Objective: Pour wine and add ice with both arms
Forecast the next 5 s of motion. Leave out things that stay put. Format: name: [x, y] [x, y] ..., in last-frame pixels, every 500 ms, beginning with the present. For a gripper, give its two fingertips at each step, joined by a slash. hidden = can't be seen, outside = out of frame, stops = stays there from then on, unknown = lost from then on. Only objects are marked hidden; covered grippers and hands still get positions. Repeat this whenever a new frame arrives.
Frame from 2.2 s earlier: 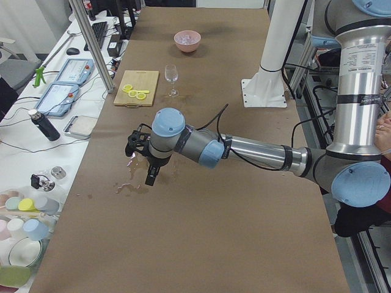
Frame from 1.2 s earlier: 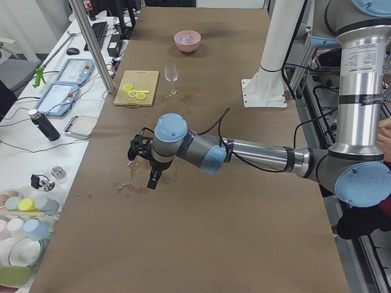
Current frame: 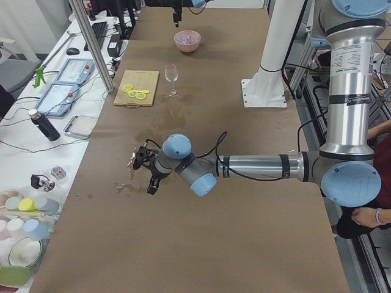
robot's left gripper: [149, 190]/[155, 171] [148, 180]/[154, 162] [148, 169]/[153, 152] [154, 161]/[159, 146] [153, 163]/[158, 148] [150, 169]/[154, 154] [148, 167]/[153, 152] [147, 169]/[152, 155] [149, 168]/[153, 154] stops
robot's right gripper: [177, 28]/[180, 22] [182, 34]/[185, 27] [185, 38]/[186, 31] [186, 41]/[187, 35] [187, 43]/[188, 37] [187, 45]/[188, 38] [187, 46]/[188, 39] stops

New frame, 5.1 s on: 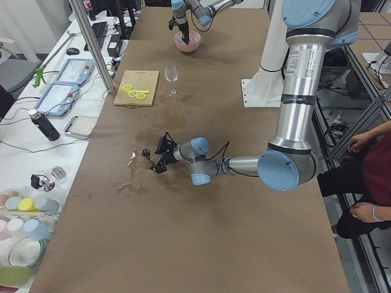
clear ice cube: [187, 42] [187, 42] [187, 42] [186, 41] [185, 39] [184, 36] [182, 32] [181, 30] [180, 28] [178, 27] [177, 26]
robot's left gripper: [151, 169]/[155, 154] [151, 169]/[155, 154] [150, 165]/[155, 152] [149, 165]/[155, 151] [149, 166]/[154, 153] [147, 166]/[152, 153] [146, 166]/[150, 155] [144, 163]/[148, 154] [144, 160]/[147, 153] [143, 161]/[146, 155] [143, 160]/[144, 156]
robot's right gripper: [188, 45]/[189, 42] [188, 45]/[189, 42] [188, 45]/[189, 42] [187, 44]/[188, 42] [187, 42]/[187, 40] [184, 37]/[184, 35] [182, 32]/[183, 30] [181, 30]/[182, 29] [179, 28]/[180, 27] [178, 27]/[179, 25] [177, 26]/[178, 24]

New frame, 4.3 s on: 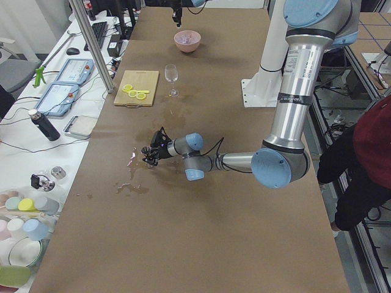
steel jigger: [148, 156] [146, 156] [144, 155] [141, 143] [137, 122] [132, 101] [137, 88] [145, 77] [152, 69] [156, 68] [158, 69]
clear ice cube: [179, 27] [178, 27] [176, 26] [174, 25] [173, 24] stops
robot's left gripper: [143, 160]/[146, 154] [143, 160]/[145, 155] [142, 160]/[143, 157] [139, 155]/[140, 152] [131, 133]/[132, 130] [128, 106]/[130, 104] [137, 85]/[139, 82] [144, 78]/[147, 76] [148, 70]/[151, 69] [152, 70]/[155, 69] [153, 70]/[155, 69]
robot's right gripper: [179, 28]/[180, 26] [177, 26]/[178, 24] [176, 26]/[177, 24] [174, 25]/[174, 24] [172, 25]/[173, 23] [171, 24]/[171, 23] [170, 22]/[171, 21] [170, 22]/[171, 20] [171, 23]/[171, 22] stops

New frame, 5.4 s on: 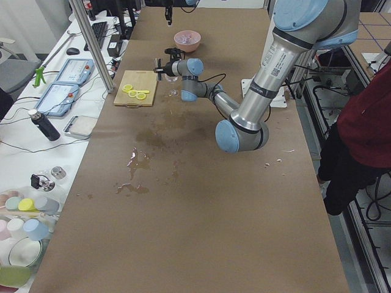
clear ice cube: [170, 26] [170, 26] [171, 27] [171, 28] [171, 28] [168, 27] [164, 28] [158, 29] [155, 31] [156, 35] [157, 38]
robot's right gripper: [170, 26]/[170, 24] [170, 26]/[171, 24] [172, 26]/[172, 25] [172, 28]/[173, 26] [171, 28]/[172, 26] [168, 27]/[169, 26] [163, 28]/[165, 26] [157, 29]/[158, 27] [155, 32]/[156, 30] [156, 36]/[157, 34] [157, 39]/[159, 37]

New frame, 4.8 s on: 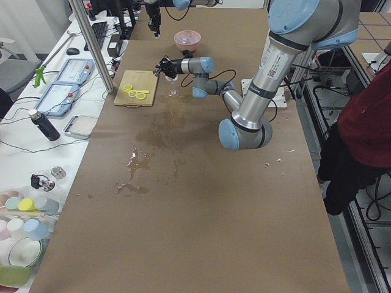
steel jigger: [161, 67] [167, 63] [159, 66] [150, 70] [145, 85] [141, 107] [138, 125] [142, 133] [145, 142] [148, 148] [148, 146]
clear ice cube: [157, 37] [158, 39] [160, 43] [162, 46] [164, 52] [166, 59] [167, 66] [169, 70] [170, 75] [172, 79] [172, 79]
robot's left gripper: [156, 67]/[158, 70] [162, 64]/[163, 67] [159, 61]/[161, 63] [146, 69]/[148, 70] [138, 82]/[141, 81] [135, 106]/[138, 105] [133, 131]/[136, 129] [139, 144]/[142, 141] [142, 151]/[144, 148] [146, 152]/[148, 149] [145, 149]/[148, 146]
robot's right gripper: [157, 38]/[158, 36] [158, 40]/[159, 38] [158, 40]/[159, 38] [161, 44]/[162, 42] [161, 54]/[162, 52] [165, 63]/[166, 61] [167, 66]/[168, 63] [167, 66]/[168, 62] [161, 53]/[163, 47] [163, 30]/[164, 25] [164, 13]/[164, 6]

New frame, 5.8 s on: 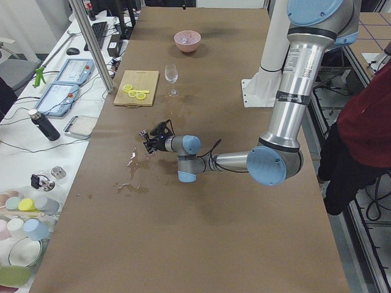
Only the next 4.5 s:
robot's left gripper: [144, 144]/[147, 141] [144, 144]/[146, 141] [144, 145]/[147, 142] [143, 146]/[147, 142] [143, 148]/[148, 144] [143, 148]/[148, 142] [143, 150]/[154, 139] [139, 152]/[149, 139] [130, 163]/[139, 146] [125, 178]/[133, 158]

